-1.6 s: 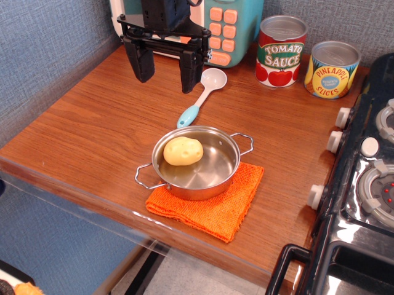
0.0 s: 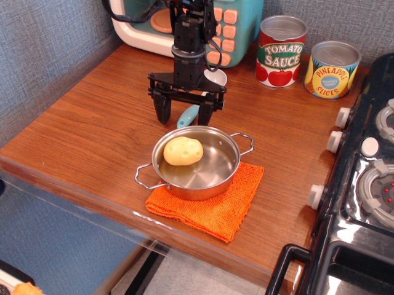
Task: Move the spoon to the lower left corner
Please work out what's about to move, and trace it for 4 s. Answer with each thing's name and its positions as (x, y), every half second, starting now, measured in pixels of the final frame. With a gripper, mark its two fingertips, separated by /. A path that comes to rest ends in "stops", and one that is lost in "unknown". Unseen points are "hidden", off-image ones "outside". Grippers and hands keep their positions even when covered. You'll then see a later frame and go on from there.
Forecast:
white spoon with light blue handle: (202, 98) (198, 95) (176, 73) (111, 74) (82, 95) (68, 116) (66, 120) stops
black robot gripper: (163, 122)/(203, 127) (172, 123)/(193, 125) (150, 103)/(168, 105) (78, 105)/(96, 109) (48, 126)/(65, 130) (34, 146)/(50, 151) (25, 135)/(52, 142) (13, 104)/(50, 112) (12, 99)/(49, 109)

